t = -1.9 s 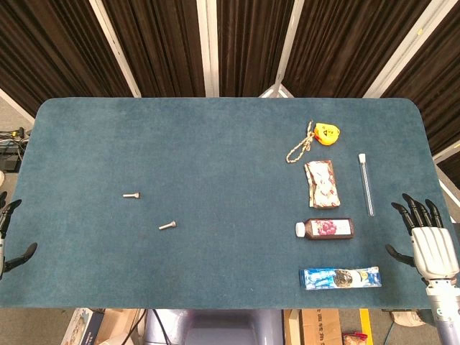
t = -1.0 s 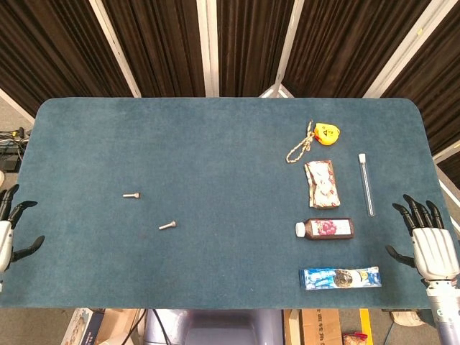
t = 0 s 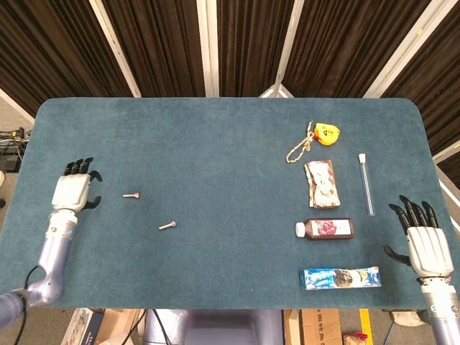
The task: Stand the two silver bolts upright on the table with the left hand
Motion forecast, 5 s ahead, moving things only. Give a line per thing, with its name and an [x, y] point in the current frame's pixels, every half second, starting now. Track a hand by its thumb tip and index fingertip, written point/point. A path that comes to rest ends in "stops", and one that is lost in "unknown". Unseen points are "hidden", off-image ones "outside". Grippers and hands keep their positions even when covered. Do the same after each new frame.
left robot hand: [100, 197]/[101, 180] [117, 197]/[118, 184] [128, 199]/[129, 189] [128, 200]/[130, 192] [127, 198]/[127, 194] [125, 199]/[126, 194] [126, 198]/[127, 193] [124, 192]/[125, 187] [116, 191]/[118, 186] [112, 193]/[114, 188] [114, 195]/[116, 189]

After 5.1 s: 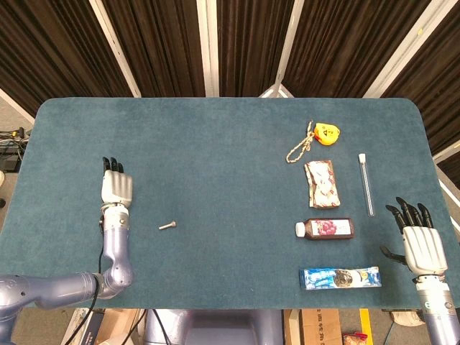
left robot hand: [115, 196]/[117, 190] [119, 198]/[124, 188] [132, 204]/[142, 187] [141, 223]/[144, 208] [146, 226]/[149, 214] [151, 229]/[153, 217] [153, 230]/[156, 219] [157, 231]/[159, 221] [160, 231]/[162, 223] stops

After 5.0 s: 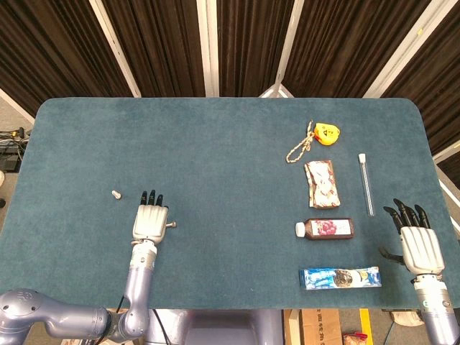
silver bolt: [167, 226] [168, 224] [168, 224] [167, 225] [167, 225] [162, 217] hidden hidden [134, 201] [136, 204] [138, 206]
left robot hand: [162, 229]/[164, 224] [163, 227]/[165, 222] [163, 227]/[165, 222] [162, 227]/[164, 222] [161, 227]/[163, 222] [157, 218]/[159, 213] [142, 205]/[145, 199] [133, 203]/[137, 197] [130, 202]/[135, 198] [133, 205]/[138, 201] [135, 206]/[140, 202]

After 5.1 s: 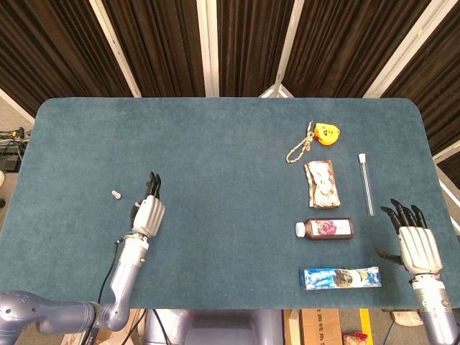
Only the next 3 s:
left robot hand: [136, 206]/[140, 202] [138, 207]/[143, 202] [143, 210]/[152, 199] [134, 206]/[142, 183] [114, 196]/[116, 160] [49, 237]/[41, 201] [40, 244]/[30, 206]

